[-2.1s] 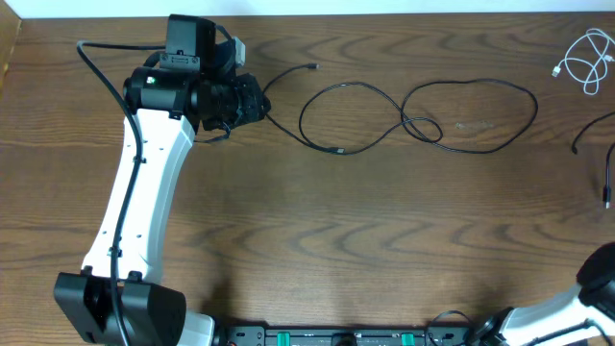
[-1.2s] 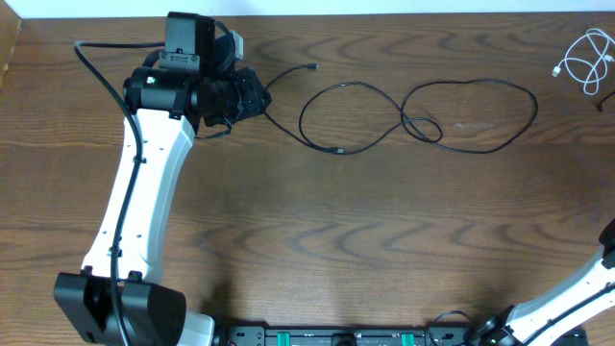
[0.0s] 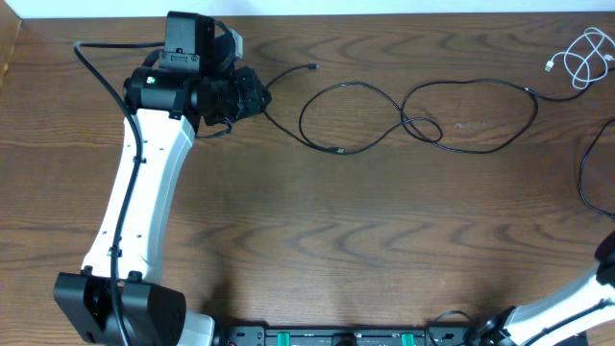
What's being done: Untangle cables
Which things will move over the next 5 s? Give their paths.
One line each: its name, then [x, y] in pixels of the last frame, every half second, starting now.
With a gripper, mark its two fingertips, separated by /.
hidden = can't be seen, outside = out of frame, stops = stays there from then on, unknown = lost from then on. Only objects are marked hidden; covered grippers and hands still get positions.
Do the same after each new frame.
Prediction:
long black cable: [400, 116] [400, 116] [395, 116] [391, 116] [388, 111] [385, 103] [377, 104] [365, 110] [357, 113] stops
robot's left gripper: [255, 101]/[269, 96] [255, 101]/[269, 96] [255, 101]/[269, 97] [255, 101]/[269, 97] [255, 102]/[269, 97] [255, 101]/[269, 97] [252, 100]/[265, 96] [222, 98]/[235, 91] [224, 98]/[236, 92] [224, 103]/[236, 96] [224, 105]/[237, 99]
robot's right gripper: outside [566, 60]/[601, 81] [519, 107]/[548, 115] [509, 109]/[519, 112] [516, 93]/[516, 93] [521, 35]/[521, 35] [385, 73]/[385, 73] [331, 114]/[338, 111] [329, 126]/[345, 116] [319, 140]/[336, 123] [316, 159]/[329, 144]

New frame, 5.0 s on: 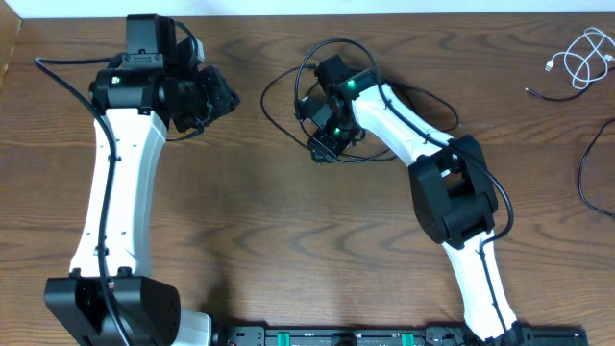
long black cable: [359, 113] [357, 112] [355, 113] [389, 97] [410, 113] [398, 119] [399, 125] [402, 130] [408, 131] [414, 132] [391, 146]
robot's right gripper: [316, 159]/[329, 144] [312, 164]/[320, 151] [318, 156]/[318, 156] [357, 101]/[357, 101] [474, 32]/[474, 32] [394, 64]/[394, 64] [343, 108]/[351, 105] [333, 129]/[348, 123] [322, 135]/[340, 126] [344, 141]/[344, 141] [328, 156]/[328, 156]

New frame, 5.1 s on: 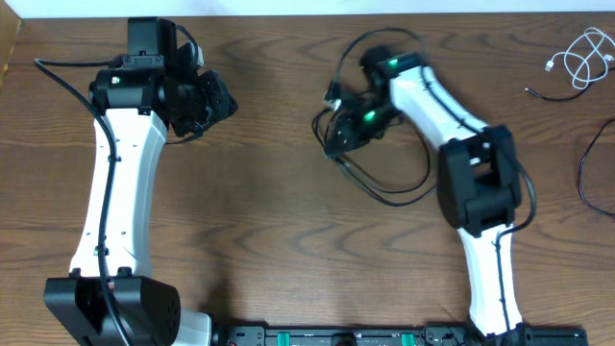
long black cable: [384, 149] [392, 133] [413, 139] [435, 146] [464, 157] [505, 173] [539, 187] stops
robot's left gripper: [222, 112]/[235, 105] [222, 112]/[235, 105] [222, 110]/[235, 104] [222, 110]/[235, 104] [222, 109]/[235, 102] [222, 104]/[235, 98] [222, 98]/[234, 92] stops
robot's right gripper: [329, 150]/[329, 150] [345, 107]/[345, 107] [392, 43]/[392, 43] outside outside outside outside outside outside [537, 69]/[583, 88] [485, 130]/[517, 143]

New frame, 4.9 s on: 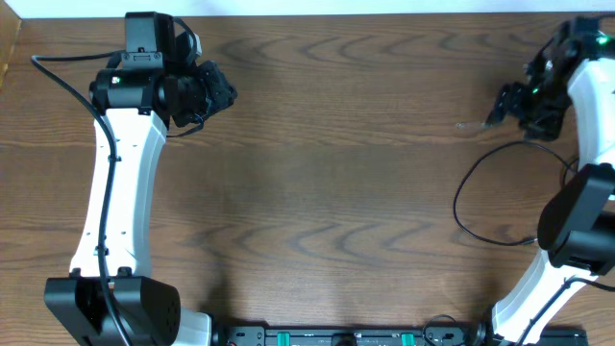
long black cable: [543, 189] [543, 189] [543, 189] [548, 188] [585, 180] [601, 177] [594, 181] [587, 185] stops
robot's left gripper: [222, 98]/[234, 92] [222, 98]/[234, 91] [222, 98]/[234, 91] [222, 98]/[234, 91] [222, 98]/[234, 91] [222, 98]/[234, 92] [222, 99]/[234, 92] [221, 98]/[234, 91] [196, 105]/[234, 86] stops
robot's right gripper: [489, 122]/[522, 136] [474, 149]/[485, 154] [469, 162]/[481, 167] [487, 155]/[487, 155] outside outside outside outside [561, 49]/[611, 62] [458, 105]/[513, 101] [461, 118]/[518, 110]

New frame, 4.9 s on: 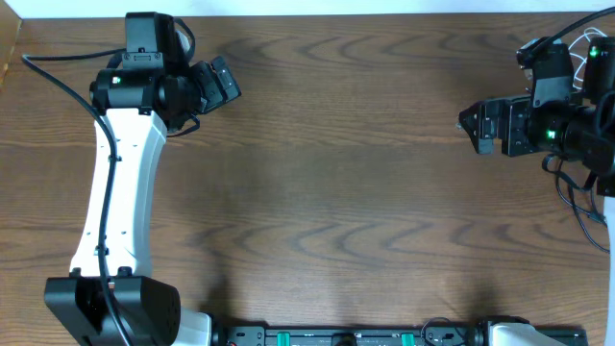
robot's left gripper: [192, 107]/[235, 85] [192, 107]/[235, 84] [192, 107]/[235, 85] [192, 107]/[235, 85] [192, 107]/[235, 85] [192, 107]/[235, 85] [190, 110]/[233, 89] [170, 97]/[222, 86] [170, 153]/[227, 161] [177, 188]/[231, 194] [180, 193]/[231, 198]
robot's right gripper: [461, 116]/[518, 109] [474, 111]/[536, 104] [497, 161]/[565, 157] [482, 185]/[545, 183] [469, 192]/[525, 191] stops

